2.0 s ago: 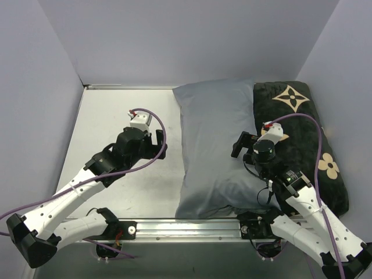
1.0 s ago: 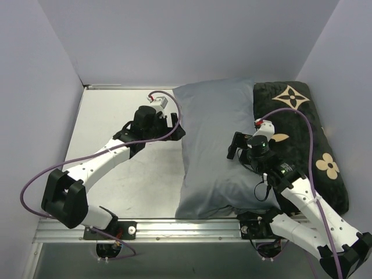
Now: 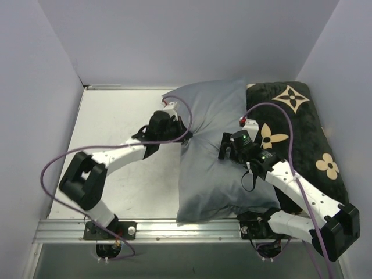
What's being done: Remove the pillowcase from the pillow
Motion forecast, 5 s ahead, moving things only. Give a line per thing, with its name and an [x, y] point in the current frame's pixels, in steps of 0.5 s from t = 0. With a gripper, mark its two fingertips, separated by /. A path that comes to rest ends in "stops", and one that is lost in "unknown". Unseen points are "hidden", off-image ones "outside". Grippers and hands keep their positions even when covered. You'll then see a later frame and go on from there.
grey pillowcase: [219, 152] [179, 149] [164, 144] [163, 144] [161, 143] [160, 142] [159, 139] [157, 137] [157, 136] [155, 133] [154, 130]
robot's left gripper: [192, 135]/[192, 135] [153, 144]/[153, 144] [146, 144]/[146, 144] [144, 145]/[146, 144] [147, 143]/[161, 143] [175, 152]/[192, 158] [194, 150]/[212, 160] [199, 147]/[199, 147] [185, 136]/[185, 136] [186, 127]/[186, 127] [186, 124]/[186, 124]
robot's right gripper: [221, 151]/[244, 155] [189, 129]/[209, 131] [210, 114]/[231, 119] [210, 160]/[228, 164] [211, 157]/[215, 158] [216, 150]/[217, 151] [203, 127]/[205, 127] [205, 118]/[207, 119] [213, 120]/[226, 124] [205, 168]/[215, 168] [194, 151]/[208, 155]

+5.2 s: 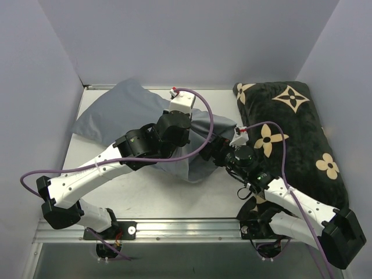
grey pillowcase: [153, 129] [153, 129] [152, 130] [151, 133] [148, 135] [144, 133] [142, 131] [142, 130] [142, 129] [142, 127] [145, 124]
robot's left gripper: [186, 124]/[186, 124] [185, 123]/[185, 123] [186, 125]/[186, 125] [184, 132]/[184, 132] [170, 135]/[186, 140] [164, 145]/[184, 153] [159, 145]/[166, 146] [162, 141]/[162, 141] [168, 132]/[168, 132] [172, 135]/[172, 135] [165, 144]/[165, 144]
robot's right gripper: [197, 148]/[210, 152] [195, 142]/[206, 147] [190, 136]/[201, 141] [192, 149]/[198, 150] [183, 149]/[184, 149] [168, 135]/[169, 135] [169, 135]/[171, 135] [173, 135]/[178, 135] [180, 156]/[191, 156] [170, 147]/[184, 153] [177, 145]/[179, 146]

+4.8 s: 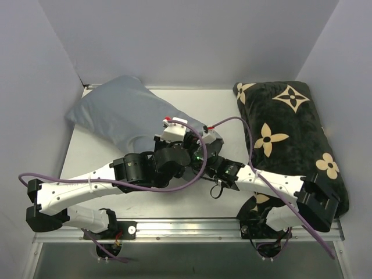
grey pillowcase: [141, 126] [150, 121] [152, 124] [152, 126] [152, 126] [156, 124] [160, 125] stops
white pillow: hidden [151, 121] hidden hidden hidden hidden [163, 128] [160, 131] [161, 131] stops
robot's left gripper: [172, 142]/[172, 142] [164, 151]/[164, 151] [167, 160]/[183, 164] [181, 166]/[199, 172] [187, 169]/[187, 169] [160, 165]/[160, 165] [139, 142]/[139, 142] [139, 133]/[157, 131] [166, 129]/[187, 136] [193, 129]/[208, 140] [208, 131]/[220, 143]
robot's right gripper: [166, 147]/[177, 152] [194, 139]/[195, 140] [196, 141]/[198, 141] [196, 140]/[198, 141] [196, 141]/[199, 141] [214, 137]/[216, 138] [214, 141]/[215, 142] [196, 166]/[198, 166] [196, 166]/[198, 166] [205, 166]/[207, 166] [209, 166]/[211, 166]

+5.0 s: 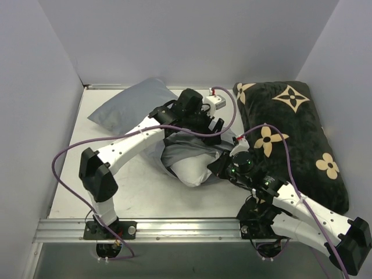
grey pillowcase: [159, 127] [162, 125] [153, 123] [141, 135] [135, 138] [133, 135] stops
white pillow: [164, 131] [165, 131] [159, 131] [150, 139] [145, 140] [143, 136] [142, 135] stops
robot's left gripper: [208, 131]/[220, 143] [219, 126]/[219, 126] [194, 111]/[194, 111] [172, 116]/[183, 118] [176, 88]/[199, 94] [175, 127]/[197, 143] [189, 140]/[205, 160] [183, 138]/[198, 157] [185, 141]/[187, 143] [182, 140]/[182, 140] [181, 143]/[181, 143]
robot's right gripper: [209, 166]/[211, 166] [207, 167]/[209, 167] [199, 170]/[201, 170] [206, 154]/[208, 154] [199, 148]/[201, 148] [195, 142]/[197, 142] [193, 142]/[194, 142] [192, 141]/[194, 142] [193, 141]/[195, 142] [200, 134]/[214, 135] [202, 128]/[221, 125]

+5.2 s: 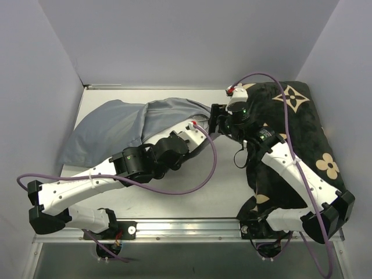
grey pillowcase: [133, 133] [134, 132] [128, 131] [126, 128] [125, 126] [126, 132] [135, 137] [143, 134] [144, 133] [145, 134] [135, 138]
white pillow: [141, 134] [141, 132] [136, 132] [138, 128] [141, 124] [143, 124] [152, 123] [154, 119] [158, 119] [160, 119] [150, 128]
robot's left gripper: [180, 145]/[180, 145] [175, 145]/[175, 145] [163, 142]/[163, 142] [161, 124]/[161, 124] [175, 98]/[175, 98] [182, 80]/[182, 80] [187, 69]/[187, 69] [186, 63]/[186, 63] [191, 66]/[191, 66] [194, 64]/[194, 64] [198, 72]/[198, 72]
robot's right gripper: [210, 121]/[227, 121] [220, 113]/[222, 113] [209, 118]/[210, 118] [203, 132]/[204, 133] [206, 128]/[207, 129] [191, 134]/[195, 135] [194, 143]/[209, 144] [197, 131]/[215, 126] [188, 106]/[209, 98] [178, 126]/[182, 123] [164, 155]/[166, 154]

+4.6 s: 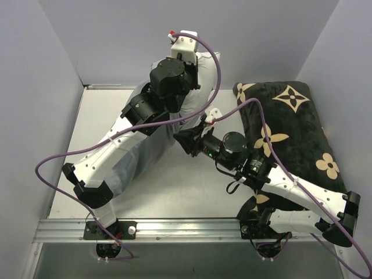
grey pillowcase: [145, 134] [132, 139] [123, 148] [122, 152] [124, 152] [125, 151] [126, 151] [132, 152] [138, 151] stops
white pillow: [160, 120] [147, 130] [137, 145] [135, 152] [136, 153] [137, 152] [138, 152] [146, 153] [157, 152] [171, 149] [181, 142]
robot's left gripper: [195, 64]/[195, 64] [199, 81]/[199, 81] [189, 135]/[189, 135] [196, 164]/[196, 164] [199, 167]/[199, 167] [203, 170]/[203, 170] [206, 173]/[206, 173] [209, 148]/[223, 159] [190, 131]/[208, 139] [174, 131]/[174, 131] [144, 125]/[145, 125]
robot's right gripper: [174, 134]/[177, 132] [166, 160]/[170, 158] [205, 156]/[221, 158] [200, 152]/[212, 162] [198, 152]/[207, 163] [196, 151]/[205, 161] [194, 154]/[200, 160] [202, 149]/[205, 151] [209, 143]/[212, 144] [214, 138]/[218, 139] [225, 130]/[228, 132]

